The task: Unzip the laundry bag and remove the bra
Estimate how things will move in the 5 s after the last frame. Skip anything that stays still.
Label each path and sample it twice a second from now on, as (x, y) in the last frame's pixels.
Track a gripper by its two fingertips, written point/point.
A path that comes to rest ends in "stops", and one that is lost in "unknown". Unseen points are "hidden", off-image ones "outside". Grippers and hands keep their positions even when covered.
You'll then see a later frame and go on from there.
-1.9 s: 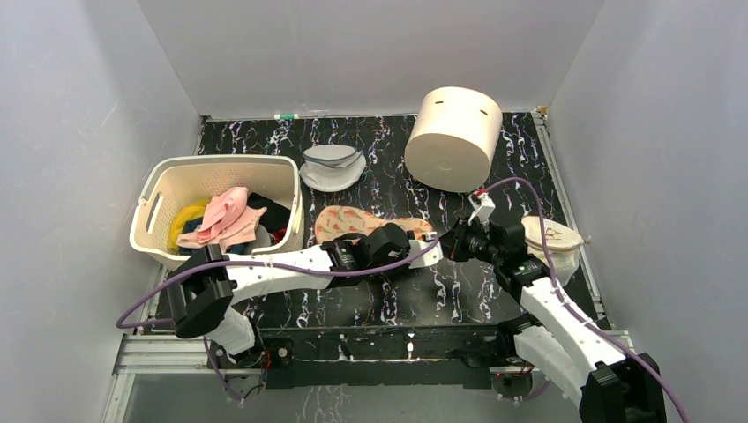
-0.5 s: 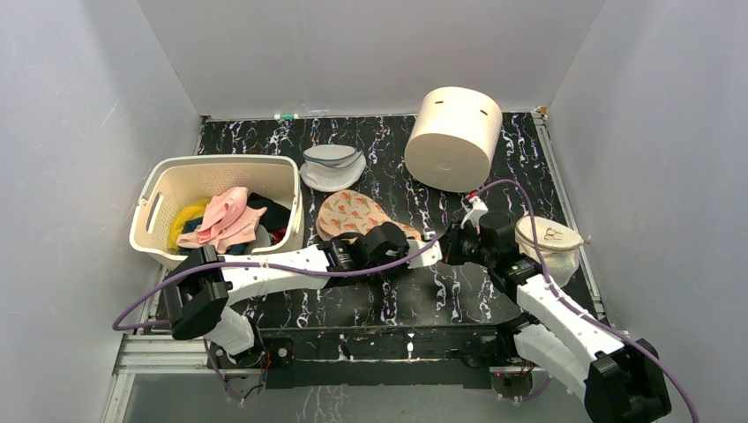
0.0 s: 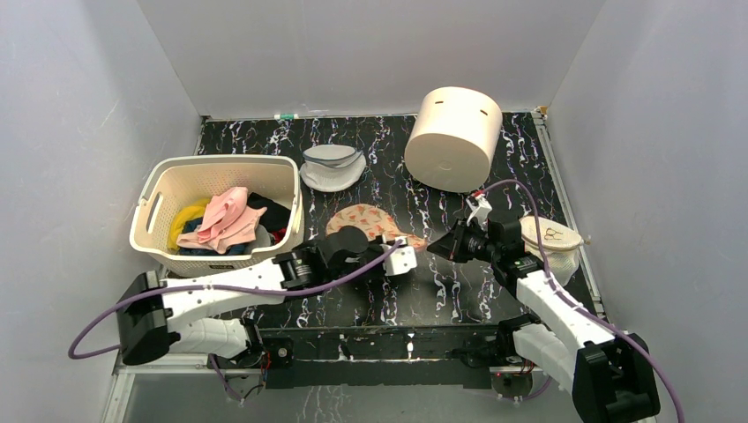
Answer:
pink patterned mesh laundry bag: (376, 235) (374, 232) (380, 241) (379, 240) (378, 237) (378, 237) (378, 237) (375, 242) (384, 240) (394, 240) (404, 242)
robot's left gripper: (398, 255)/(398, 256) (406, 248)/(408, 258) (391, 216)/(408, 252) (314, 170)/(352, 186) (253, 164)/(295, 162) (256, 166)/(296, 165) (260, 166)/(300, 166) (263, 165)/(302, 166) (277, 163)/(315, 167) (286, 162)/(324, 169) (295, 164)/(331, 173)
robot's right gripper: (430, 247)/(430, 247) (433, 247)/(438, 247) (434, 238)/(450, 239) (379, 264)/(400, 253) (355, 277)/(376, 258) (366, 271)/(376, 262) (370, 266)/(370, 266) (378, 239)/(378, 239) (434, 231)/(434, 231) (449, 238)/(449, 238) (473, 251)/(473, 251)

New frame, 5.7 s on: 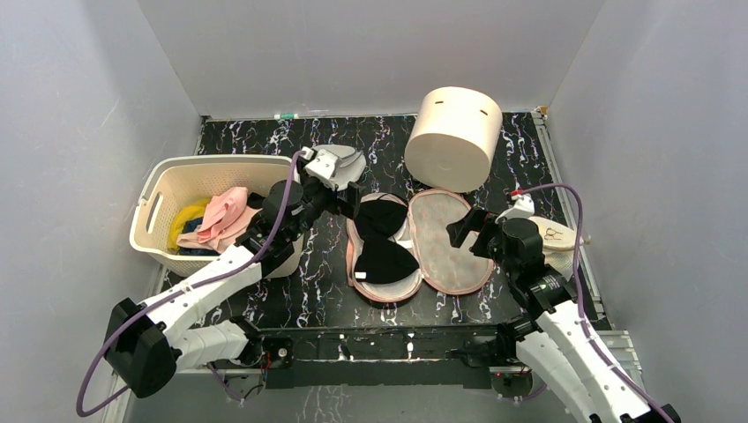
robot's left gripper: (334, 168)/(366, 186) (377, 236)/(395, 264) (353, 249)/(384, 264) (345, 236)/(378, 238) (346, 234)/(372, 236) (362, 251)/(372, 252) (369, 253)/(375, 253) (375, 256)/(375, 256) (369, 261)/(379, 259) (369, 278)/(375, 276) (377, 268)/(377, 268)
robot's right gripper: (449, 226)/(478, 233) (444, 228)/(473, 231) (436, 235)/(464, 235) (434, 233)/(461, 230) stops

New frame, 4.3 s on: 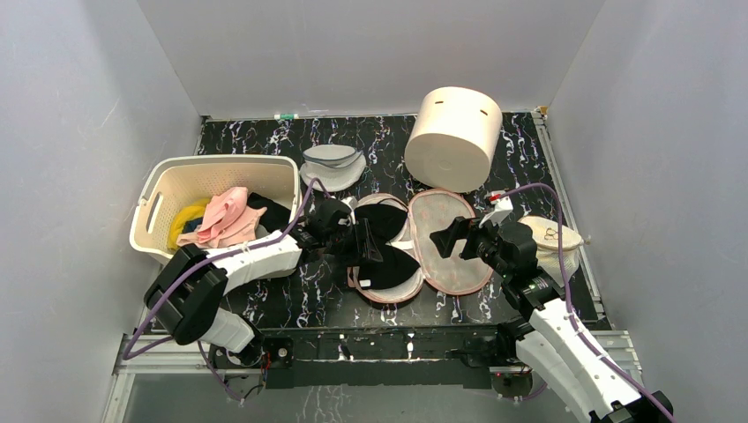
black bra: (383, 247) (381, 247) (382, 246) (375, 198) (341, 129) (252, 108) (213, 115) (213, 142) (230, 172) (240, 197) (242, 209)
robot's left gripper: (368, 263)/(381, 260) (371, 277)/(372, 277) (378, 262)/(378, 262) (378, 210)/(378, 210) (311, 110)/(311, 110) (238, 95)/(238, 95) (202, 119)/(202, 119) (222, 161)/(222, 161) (239, 192)/(239, 192) (242, 215)/(242, 215) (239, 228)/(239, 228)
robot's right gripper: (432, 233)/(458, 229) (432, 234)/(458, 229) (435, 230)/(462, 227) (447, 223)/(476, 224) (446, 224)/(474, 225) (441, 229)/(469, 230) (438, 232)/(466, 233) (436, 235)/(463, 234) stops

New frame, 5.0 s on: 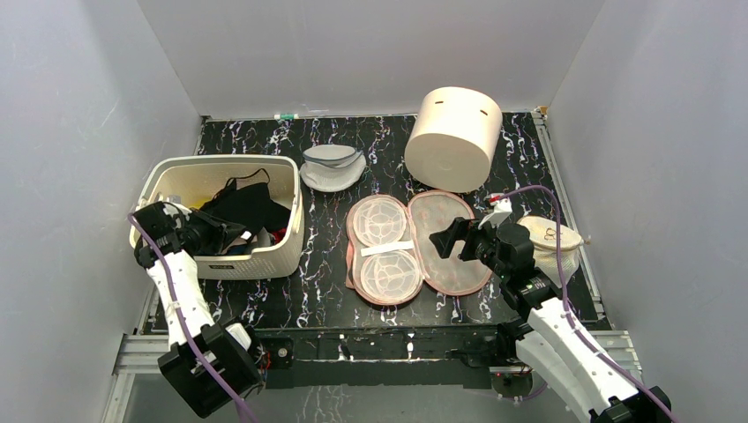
pink patterned mesh laundry bag: (418, 247) (418, 247) (418, 247) (418, 247) (418, 247) (417, 246) (412, 244) (391, 246) (384, 249) stops
robot's left gripper: (243, 227)/(243, 227) (223, 226)/(233, 210) (216, 180)/(241, 162) (312, 156)/(338, 156) (321, 161)/(349, 173) stops
robot's right gripper: (432, 235)/(458, 232) (432, 235)/(458, 233) (433, 239)/(460, 239) (445, 225)/(473, 233) (478, 228)/(505, 241) (476, 237)/(486, 243) (473, 221)/(473, 221) (422, 223)/(422, 223) (372, 239)/(372, 239) (359, 240)/(359, 240) (351, 257)/(352, 258)

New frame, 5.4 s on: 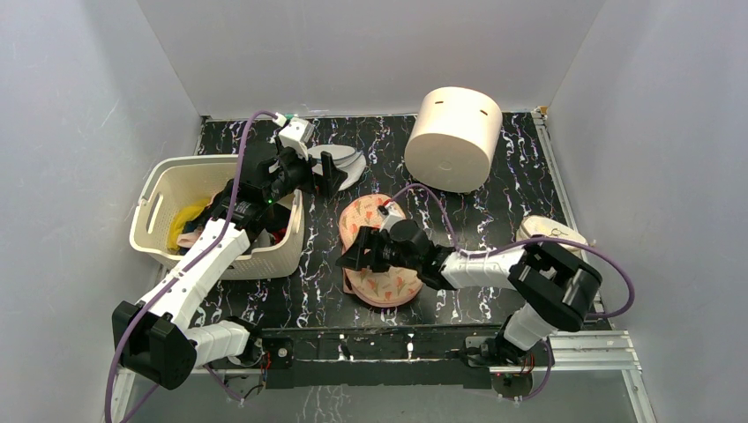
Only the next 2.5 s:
robot's left gripper: (318, 161)/(346, 173) (318, 161)/(347, 173) (318, 161)/(346, 173) (301, 170)/(332, 180) (279, 143)/(315, 143) (212, 96)/(259, 97)
robot's right gripper: (338, 262)/(353, 262) (335, 276)/(348, 277) (342, 262)/(360, 257) (432, 199)/(458, 199) (464, 165)/(491, 170) (474, 120)/(513, 114)

